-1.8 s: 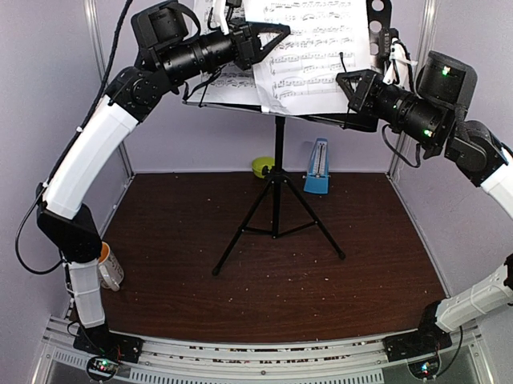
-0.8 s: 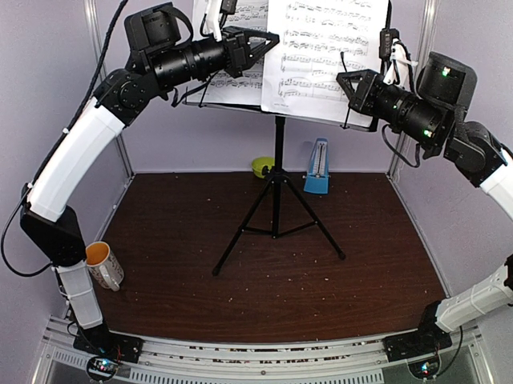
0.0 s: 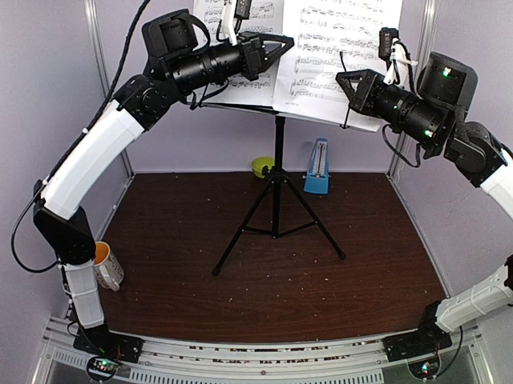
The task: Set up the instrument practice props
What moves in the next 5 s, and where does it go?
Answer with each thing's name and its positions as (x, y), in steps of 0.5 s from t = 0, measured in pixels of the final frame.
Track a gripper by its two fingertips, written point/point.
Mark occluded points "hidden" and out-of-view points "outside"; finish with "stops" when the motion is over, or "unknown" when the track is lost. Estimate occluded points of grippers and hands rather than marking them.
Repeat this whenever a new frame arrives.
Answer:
robot's left gripper: (292, 43)/(292, 43) (295, 43)/(295, 43) (288, 44)/(298, 47) (260, 33)/(277, 38) (213, 62)/(232, 68) (147, 130)/(169, 126) (109, 194)/(136, 185) (122, 198)/(147, 186) (146, 177)/(172, 167) (152, 161)/(179, 153) (145, 164)/(172, 156)
robot's right gripper: (338, 76)/(339, 77) (339, 77)/(339, 77) (333, 77)/(343, 80) (355, 64)/(370, 72) (383, 74)/(404, 86) (386, 150)/(410, 155) (355, 185)/(385, 187) (355, 182)/(384, 190) (319, 141)/(348, 150) (311, 133)/(339, 140) (316, 138)/(341, 145)

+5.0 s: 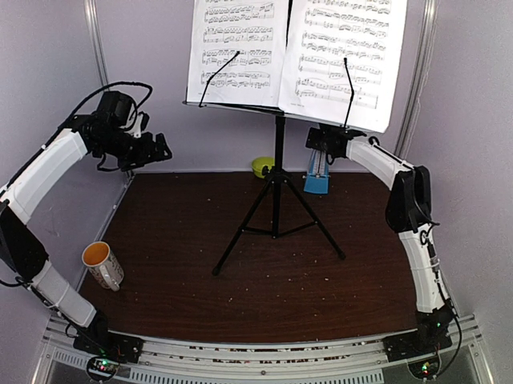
blue metronome: (317, 169) (317, 169) (324, 172) (349, 179) (368, 199) (351, 238) (333, 255) (322, 256) (317, 257) (313, 258) (307, 258)
clear plastic metronome cover: (319, 160) (319, 160) (326, 163) (353, 169) (379, 187) (366, 228) (349, 245) (336, 247) (330, 249) (327, 250) (319, 250)
robot's left gripper: (145, 164)/(171, 156) (142, 163)/(168, 156) (150, 164)/(172, 158) (159, 171)/(180, 167) (186, 199)/(208, 205) (220, 236)/(241, 259) (270, 257)/(288, 284) (286, 258)/(305, 286) (289, 267)/(306, 293) (293, 266)/(307, 288) (293, 267)/(305, 285)
robot's right gripper: (316, 139)/(341, 146) (319, 145)/(336, 150) (324, 147)/(337, 149) (349, 149)/(363, 151) (375, 165)/(390, 167) (367, 209)/(380, 213) (343, 222)/(356, 224) (333, 225)/(347, 228) (329, 224)/(342, 227) (327, 226)/(340, 230) (325, 226)/(339, 229)

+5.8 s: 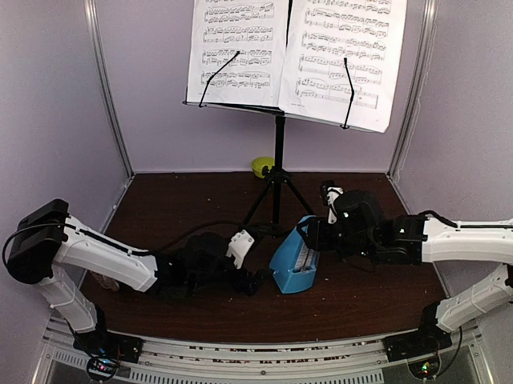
blue metronome: (295, 258) (286, 265) (285, 267) (285, 267) (272, 271) (266, 274) (269, 268) (281, 246) (278, 237) (275, 241) (276, 243)
clear plastic metronome cover: (305, 250) (292, 257) (289, 259) (289, 259) (271, 263) (261, 266) (266, 260) (283, 239) (286, 232) (283, 236) (281, 237)
robot's left gripper: (250, 248)/(273, 271) (246, 247)/(270, 269) (241, 243)/(264, 265) (237, 241)/(263, 260) (249, 225)/(281, 240) (255, 236)/(285, 252) (268, 246)/(286, 256) (282, 210)/(303, 225) (277, 204)/(297, 222) (279, 208)/(300, 226) (281, 210)/(301, 228)
robot's right gripper: (299, 227)/(316, 226) (272, 218)/(305, 214) (318, 236)/(336, 232) (309, 267)/(316, 264) (280, 281)/(286, 278) (298, 272)/(308, 267) (312, 269)/(325, 264) (313, 263)/(327, 257) (309, 264)/(322, 256) (289, 261)/(302, 250) (291, 261)/(299, 254)

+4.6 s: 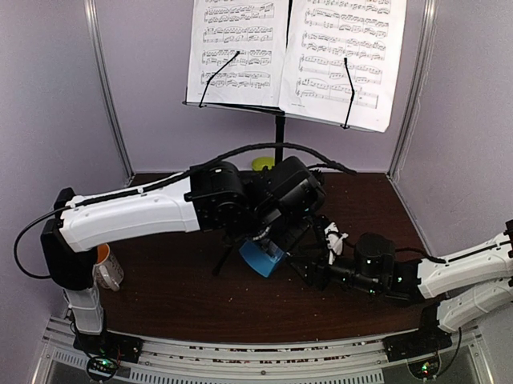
blue metronome: (274, 242) (277, 243) (279, 242) (284, 244) (286, 247) (277, 253) (272, 272) (281, 274) stops
clear plastic metronome cover: (282, 237) (281, 237) (282, 236) (280, 238) (274, 243) (268, 246) (268, 262) (276, 266) stops
robot's left gripper: (280, 209)/(300, 228) (283, 208)/(303, 226) (285, 208)/(305, 227) (279, 212)/(300, 229) (277, 220)/(298, 236) (272, 225)/(292, 241) (274, 245)/(289, 261) (283, 246)/(299, 265) (266, 237)/(284, 258) (275, 235)/(289, 251) (279, 238)/(289, 250)
robot's right gripper: (288, 260)/(299, 250) (292, 260)/(299, 254) (295, 257)/(298, 256) (304, 255)/(305, 255) (309, 256)/(309, 256) (302, 244)/(308, 244) (322, 251)/(343, 243) (333, 249)/(358, 241) (310, 236)/(333, 229) (291, 242)/(313, 237) (285, 241)/(305, 239)

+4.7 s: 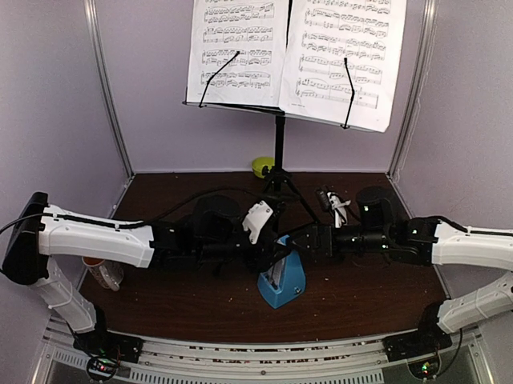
clear plastic metronome cover: (276, 266) (276, 266) (276, 266) (276, 266) (271, 267) (258, 267) (204, 258) (174, 247) (181, 242) stops
robot's left gripper: (276, 236)/(289, 250) (280, 239)/(290, 250) (277, 241)/(288, 253) (277, 242)/(286, 253) (271, 244)/(280, 255) (258, 248)/(267, 260) (181, 232)/(192, 237) (167, 218)/(179, 219) (177, 218)/(188, 218) (167, 207)/(191, 205) (191, 229)/(209, 235)
robot's right gripper: (288, 242)/(308, 238) (285, 240)/(305, 240) (287, 242)/(306, 242) (287, 242)/(304, 242) (284, 243)/(300, 242) (288, 240)/(304, 238) (290, 240)/(308, 237) (289, 239)/(308, 235) (307, 244)/(325, 240) (324, 282)/(342, 276) (322, 289)/(334, 285)

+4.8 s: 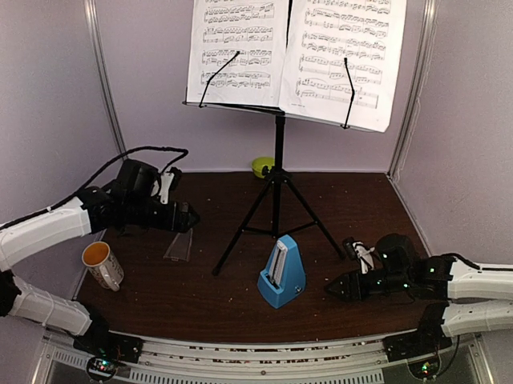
blue metronome: (281, 274) (281, 274) (276, 269) (274, 264) (283, 266) stops
robot's left gripper: (175, 215)/(198, 218) (221, 254)/(234, 261) (242, 258)/(252, 263) (255, 267)/(263, 271) (265, 269)/(273, 274) (232, 220)/(262, 233) (193, 196)/(229, 199) (183, 197)/(219, 197) (180, 198)/(216, 200) (180, 198)/(216, 200) (179, 203)/(215, 205)
robot's right gripper: (325, 289)/(339, 284) (312, 287)/(322, 285) (292, 273)/(300, 273) (293, 263)/(302, 263) (308, 247)/(325, 243) (303, 262)/(322, 253) (288, 256)/(309, 244) (284, 250)/(305, 240) (290, 249)/(307, 241) (293, 250)/(314, 240) (324, 246)/(348, 240)

